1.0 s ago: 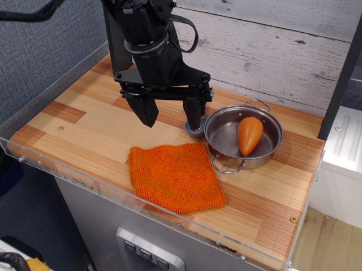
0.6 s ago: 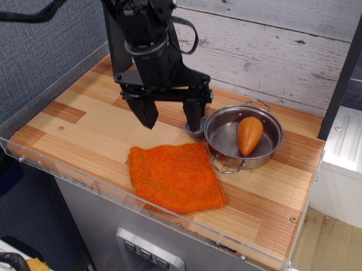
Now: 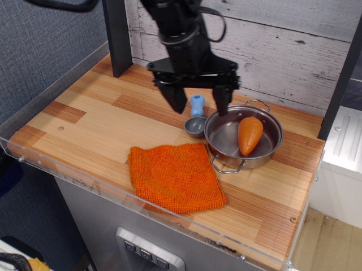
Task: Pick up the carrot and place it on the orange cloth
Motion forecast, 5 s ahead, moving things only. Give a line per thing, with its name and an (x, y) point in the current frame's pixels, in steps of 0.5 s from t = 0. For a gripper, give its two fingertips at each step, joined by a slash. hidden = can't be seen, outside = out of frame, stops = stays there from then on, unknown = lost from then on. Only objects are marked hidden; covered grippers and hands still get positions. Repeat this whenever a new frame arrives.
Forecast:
orange toy carrot: (249, 135) (249, 135) (249, 135) (249, 133) (252, 129) (251, 125) (238, 112) (214, 104) (191, 97) (181, 125) (172, 154)
black robot gripper: (180, 112)/(222, 115) (213, 118)/(254, 124) (234, 129)/(274, 140) (236, 133)/(267, 141) (239, 134)/(265, 141) (238, 129)/(265, 137) (224, 115)/(253, 122) (200, 108)/(230, 115) (176, 102)/(207, 107) (167, 130)/(197, 135) (158, 158)/(187, 163)

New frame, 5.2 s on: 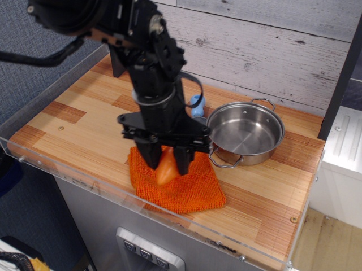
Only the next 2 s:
orange toy carrot: (168, 165) (164, 172) (163, 175) (165, 174) (166, 173)
black robot gripper: (154, 169)/(183, 174) (151, 175)/(179, 180) (149, 174)/(180, 179) (150, 162)/(188, 167) (152, 149)/(196, 155)

